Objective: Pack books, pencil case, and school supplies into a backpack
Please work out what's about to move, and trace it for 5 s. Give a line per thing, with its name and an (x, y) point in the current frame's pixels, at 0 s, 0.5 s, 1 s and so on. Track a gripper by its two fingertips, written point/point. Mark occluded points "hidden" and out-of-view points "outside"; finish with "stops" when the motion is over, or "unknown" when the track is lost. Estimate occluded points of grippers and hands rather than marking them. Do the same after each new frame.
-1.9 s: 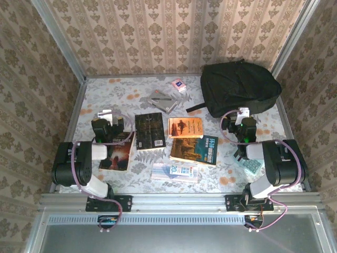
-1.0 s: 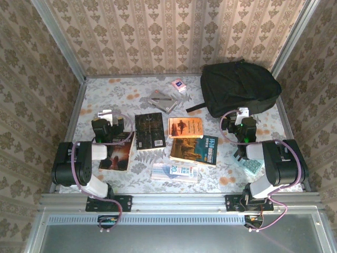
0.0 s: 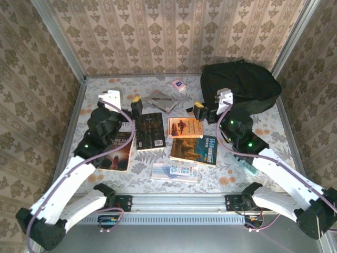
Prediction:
black backpack: (239, 88) (239, 88) (239, 88) (238, 88) (236, 87) (225, 86) (213, 86) (212, 82) (202, 86) (195, 100) (196, 108)
black book: (150, 131) (150, 131) (150, 131) (150, 131) (150, 131) (150, 131) (150, 131) (150, 131) (149, 132) (141, 133) (134, 133)
dark red book titled Three Days to See: (117, 151) (117, 151) (117, 151) (117, 151) (117, 151) (117, 151) (117, 151) (117, 151) (116, 151) (112, 153) (107, 156)
orange book: (185, 128) (185, 128) (185, 128) (185, 128) (185, 128) (185, 128) (185, 128) (185, 128) (183, 128) (173, 127) (166, 125)
grey notebook with strap: (163, 101) (163, 101) (163, 101) (163, 101) (163, 101) (163, 101) (163, 101) (163, 101) (158, 102) (147, 102) (141, 101)
left gripper: (103, 98)/(137, 96) (114, 116)/(139, 116) (138, 111)/(144, 112) (137, 111)/(142, 112) (137, 111)/(143, 112) (137, 111)/(143, 112) (136, 111)/(142, 112) (133, 110)/(138, 110) (130, 109)/(135, 110) (133, 110)/(138, 112) (149, 112)/(153, 118)
right gripper: (196, 103)/(226, 100) (213, 104)/(235, 102) (226, 97)/(240, 93) (253, 95)/(261, 90) (258, 97)/(261, 94) (249, 91)/(251, 88) (236, 82)/(238, 80) (229, 73)/(231, 70) (215, 77)/(217, 75) (203, 114)/(206, 111) (197, 130)/(204, 124)

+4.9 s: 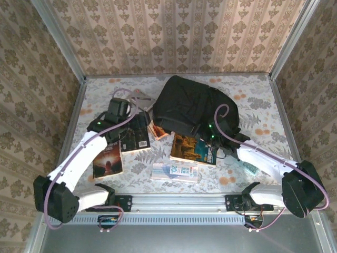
black backpack: (196, 108) (197, 109) (203, 108) (201, 104) (185, 95) (172, 98) (163, 109) (163, 109) (163, 109) (164, 111) (163, 117)
left gripper: (145, 113)/(149, 118) (166, 108)/(169, 116) (172, 111)/(173, 114) (171, 100)/(173, 103) (159, 81)/(160, 84) (165, 80)/(166, 86) (183, 90)/(183, 101) (213, 116)/(209, 124) (209, 124)/(205, 127) (200, 129)/(197, 131) (185, 148)/(182, 150)
right gripper: (193, 132)/(200, 126) (211, 121)/(218, 115) (233, 118)/(240, 111) (234, 123)/(241, 117) (231, 117)/(238, 111) (225, 115)/(231, 107) (216, 114)/(222, 106) (240, 114)/(246, 107) (238, 118)/(244, 111) (235, 116)/(240, 109) (230, 116)/(235, 108)

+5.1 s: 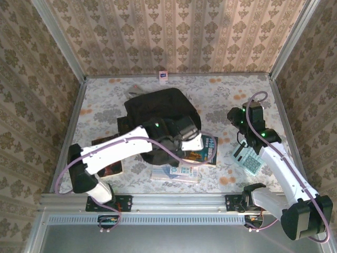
grey notebook with strap: (139, 95) (137, 89) stops
left gripper: (176, 163)/(173, 164) (168, 170)/(165, 170) (160, 177)/(156, 178) (157, 177)/(153, 177) (155, 177)/(151, 177) stops
right gripper: (227, 116)/(233, 108) (204, 124)/(207, 115) (187, 134)/(186, 126) (185, 143)/(184, 136) (183, 151)/(182, 145) (181, 148)/(179, 142) (181, 143)/(179, 139) (182, 149)/(180, 143) (181, 157)/(177, 150) (176, 157)/(173, 150) (185, 146)/(184, 138)

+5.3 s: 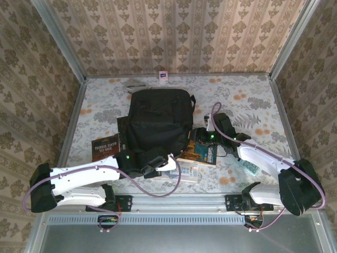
black backpack: (160, 125) (158, 124) (161, 124) (162, 123) (162, 123) (163, 123) (165, 123) (167, 121) (168, 118) (169, 115) (171, 114)
left gripper: (154, 174)/(151, 175) (157, 171)/(146, 175) (165, 155)/(160, 162) (171, 145)/(171, 153) (174, 145)/(174, 152) (174, 147)/(174, 154) (172, 150)/(172, 155) (166, 152)/(166, 156) (160, 151)/(159, 155) (171, 145)/(170, 149) (182, 142)/(180, 146)
right gripper: (190, 140)/(190, 131) (189, 144)/(185, 136) (187, 140)/(186, 134) (186, 137)/(186, 133) (187, 137)/(186, 133) (187, 137)/(187, 133) (188, 137)/(188, 134) (190, 135)/(190, 131) (191, 129)/(192, 125) (199, 126)/(201, 120) (201, 131)/(202, 124)

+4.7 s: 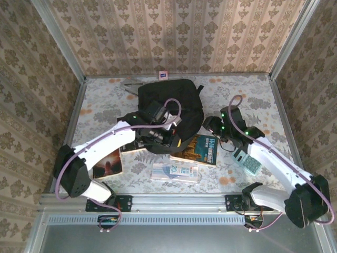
black backpack: (171, 114) (171, 114) (172, 114) (172, 114) (173, 113) (174, 112) (180, 111) (186, 111) stops
left gripper: (180, 141)/(179, 145) (183, 142)/(181, 146) (185, 142)/(183, 146) (174, 141)/(173, 145) (161, 141)/(160, 145) (171, 135)/(169, 140) (186, 136)/(184, 141) (200, 138)/(198, 142) (199, 138)/(197, 142) (189, 136)/(188, 140) (182, 133)/(180, 137)
right gripper: (204, 126)/(206, 119) (199, 133)/(200, 127) (195, 140)/(193, 135) (194, 141)/(192, 137) (196, 136)/(195, 132) (199, 130)/(198, 123) (205, 136)/(202, 129) (210, 142)/(205, 134) (207, 144)/(204, 138) (206, 143)/(203, 138) (204, 141)/(202, 138)

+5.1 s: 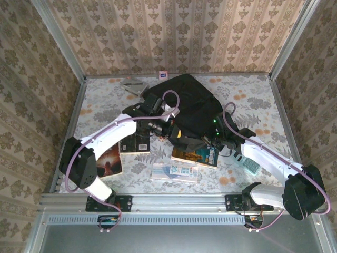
left gripper: (181, 132)/(179, 137) (175, 127)/(174, 131) (172, 124)/(171, 128) (172, 123)/(171, 128) (174, 134)/(170, 137) (174, 139)/(169, 141) (169, 135)/(165, 137) (164, 129)/(160, 130) (164, 121)/(160, 122) (164, 117)/(156, 119) (191, 118)/(183, 122)
right gripper: (204, 141)/(202, 138) (203, 141)/(201, 137) (203, 141)/(201, 137) (202, 142)/(200, 138) (202, 142)/(200, 139) (202, 142)/(200, 139) (202, 142)/(200, 139) (202, 142)/(200, 139) (201, 142)/(198, 137) (205, 136)/(205, 128) (213, 134)/(216, 125)

